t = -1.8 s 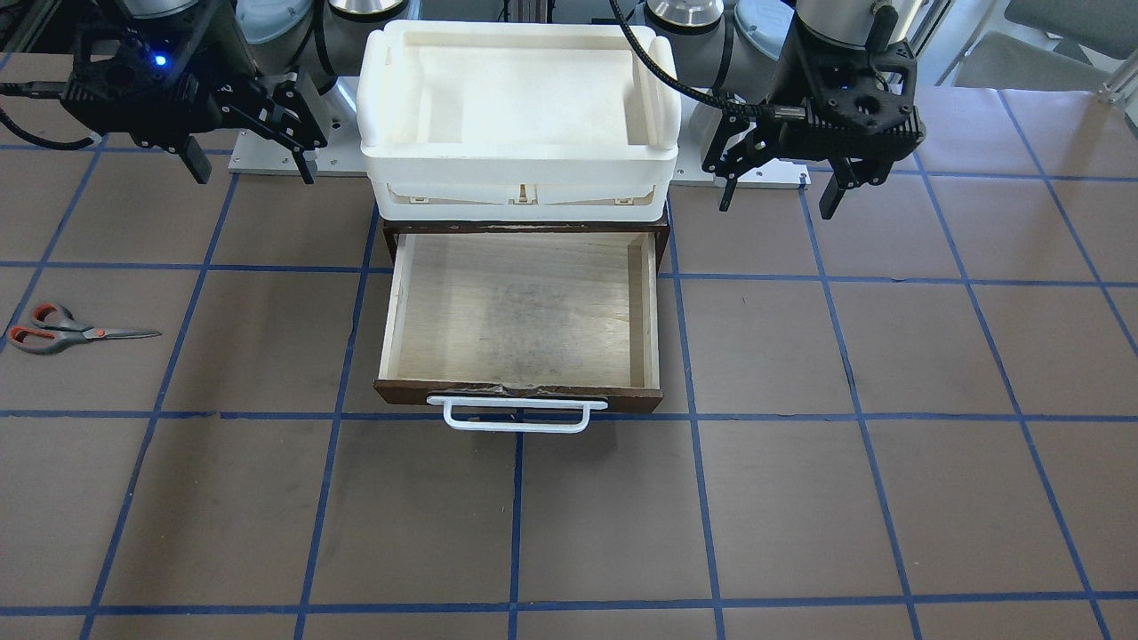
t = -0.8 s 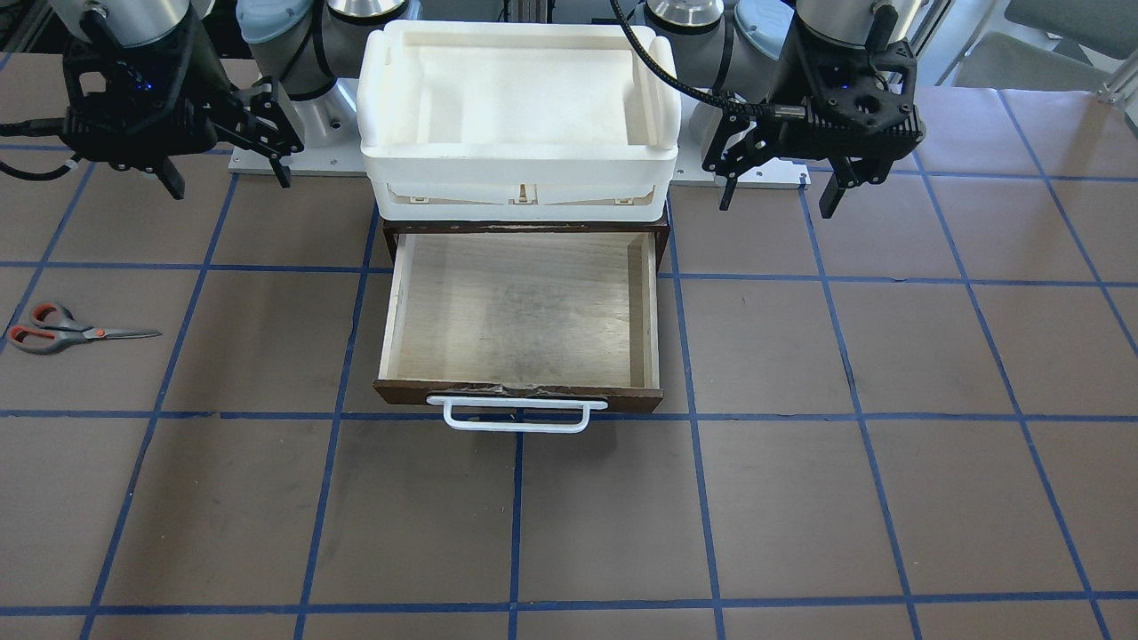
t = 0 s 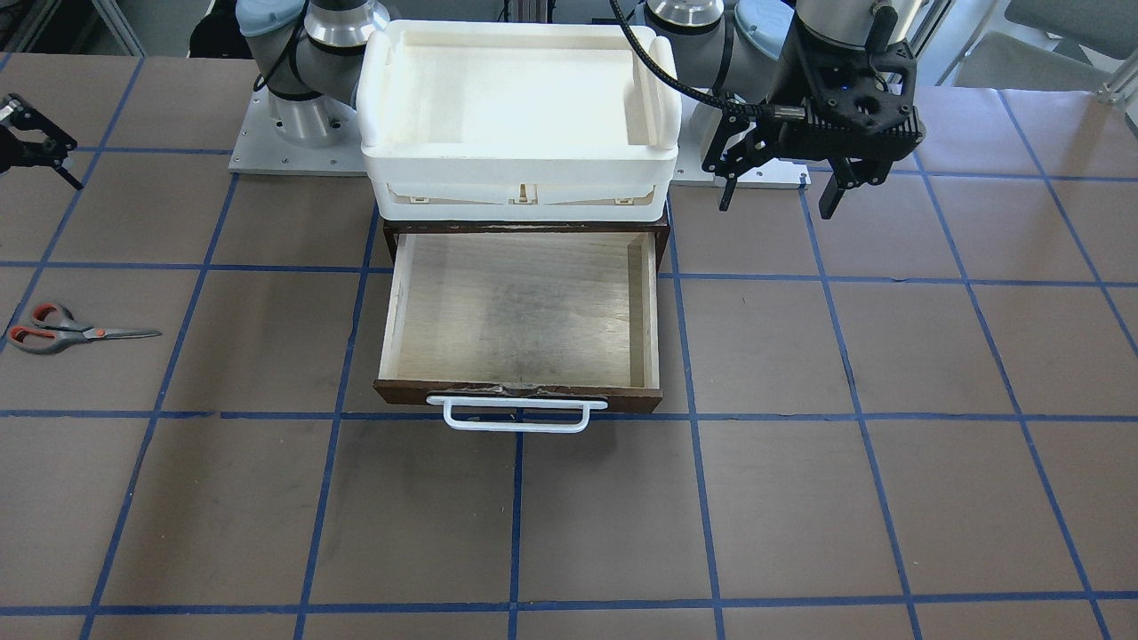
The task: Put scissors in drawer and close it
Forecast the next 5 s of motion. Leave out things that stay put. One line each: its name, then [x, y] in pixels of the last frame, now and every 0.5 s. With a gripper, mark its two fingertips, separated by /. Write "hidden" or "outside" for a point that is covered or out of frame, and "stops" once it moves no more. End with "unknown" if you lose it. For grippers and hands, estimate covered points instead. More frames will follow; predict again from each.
orange-handled scissors: [76, 331] [76, 331] [76, 331] [76, 331] [76, 331] [76, 331] [76, 331] [75, 330] [71, 326] [65, 324] [47, 327]
robot's right gripper: [64, 167]/outside [34, 192]/[4, 259] [38, 230]/[22, 292] [81, 249]/[68, 306] [95, 269]/[84, 324] [95, 265]/[84, 321] [95, 261]/[82, 316] [93, 262]/[81, 314] [91, 279]/[86, 301] [76, 281]/[71, 301] [28, 286]/[20, 307]

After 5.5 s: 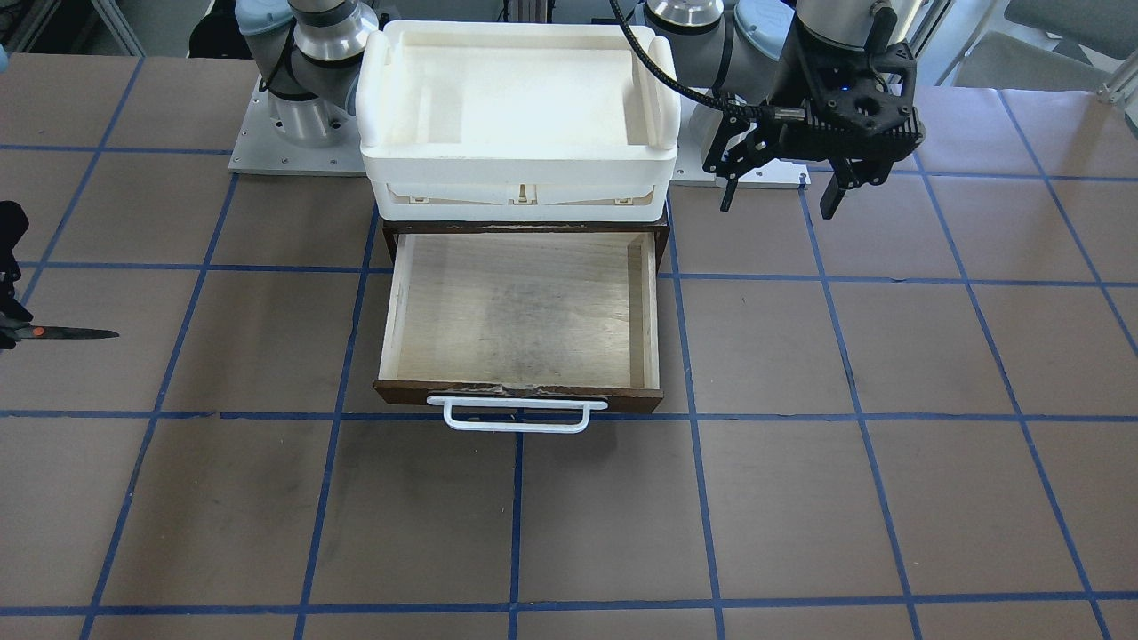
orange-handled scissors: [27, 331] [155, 322] [283, 313] [412, 304] [466, 311] [501, 317] [502, 321] [509, 327] stops
robot's left gripper: [825, 205]/[729, 199] [823, 206]/[729, 200] [818, 212]/[725, 205] [824, 207]/[729, 202] [821, 213]/[728, 209] [820, 217]/[727, 214] [820, 219]/[727, 216] [811, 226]/[720, 224] [808, 241]/[718, 240] stops
robot's right gripper: [35, 300]/[23, 324] [156, 296]/[145, 322] [295, 274]/[287, 301] [421, 273]/[416, 299] [502, 280]/[498, 304] [508, 275]/[505, 299] [509, 279]/[506, 302] [516, 287]/[513, 310] [527, 281]/[523, 303] [527, 272]/[521, 307] [506, 253]/[486, 321]

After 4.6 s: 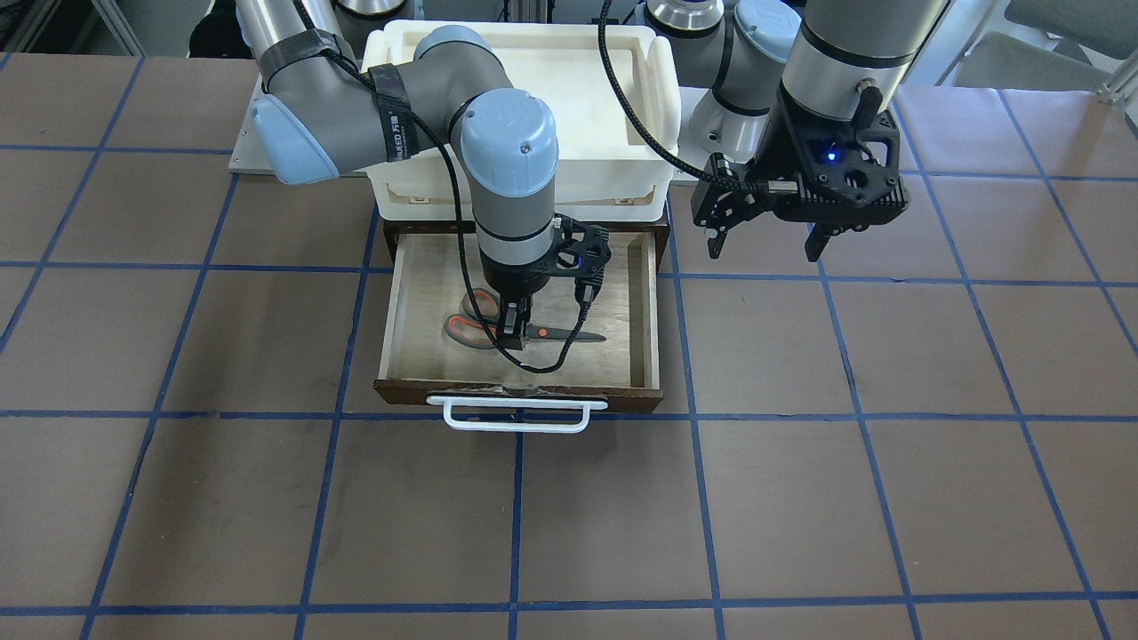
robot's left gripper: [808, 246]/[717, 245] [812, 249]/[721, 248] [789, 304]/[698, 302] [702, 398]/[615, 396] [617, 439]/[537, 449] [575, 445]/[501, 458] [567, 449]/[498, 458] [567, 451]/[500, 457] [567, 451]/[502, 456] [567, 446]/[502, 449] [558, 419]/[493, 422]
robot's right gripper: [528, 270]/[521, 309] [493, 251]/[469, 320] [359, 222]/[304, 291] [293, 189]/[197, 228] [284, 178]/[180, 190] [295, 174]/[194, 183] stops

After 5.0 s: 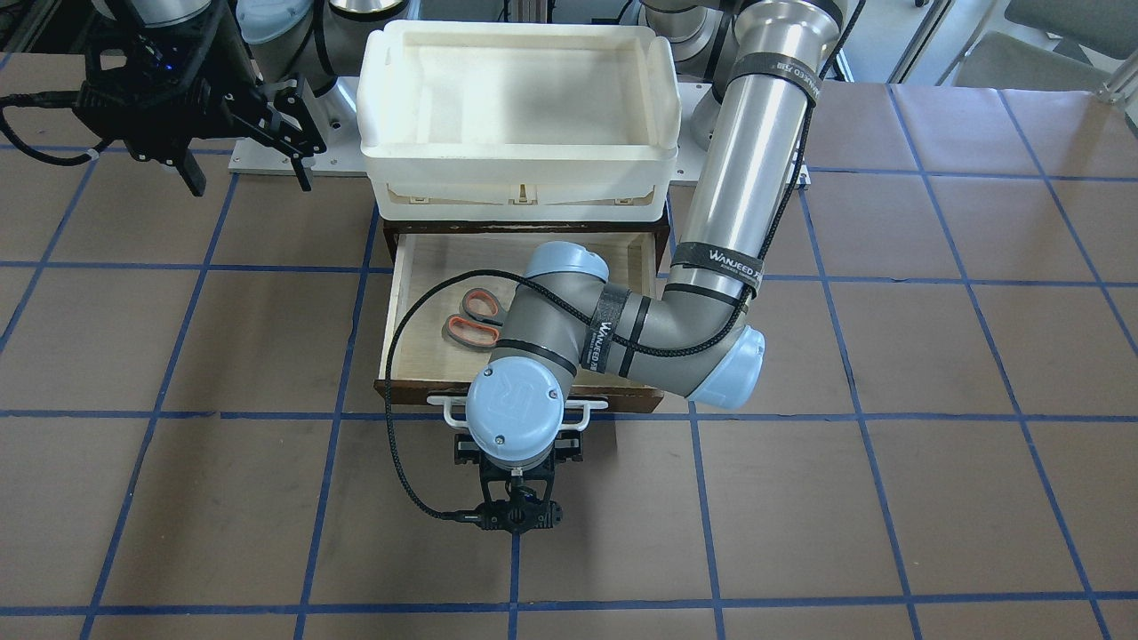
orange-handled scissors: [516, 325] [516, 314] [517, 303] [518, 290] [519, 283] hidden hidden hidden hidden hidden hidden
wooden drawer with white handle: [521, 324] [522, 312] [524, 301] [525, 289] [525, 271] [526, 246] [526, 237] [525, 232] stops
robot's left gripper: [558, 420]/[493, 422] [553, 404]/[487, 406] [553, 385]/[485, 386] [551, 371]/[482, 372] [554, 343]/[485, 344] [559, 299]/[491, 298] [558, 250]/[492, 248] [554, 250]/[484, 247] [561, 276]/[484, 273] [631, 267]/[544, 259] [711, 216]/[620, 207]
robot's right gripper: [299, 177]/[199, 184] [300, 178]/[201, 185] [300, 179]/[201, 186] [301, 179]/[201, 185] [301, 178]/[202, 184] [301, 178]/[201, 184] [300, 178]/[201, 184] [301, 178]/[201, 184] [300, 178]/[201, 184] [299, 152]/[196, 160] [286, 139]/[180, 146]

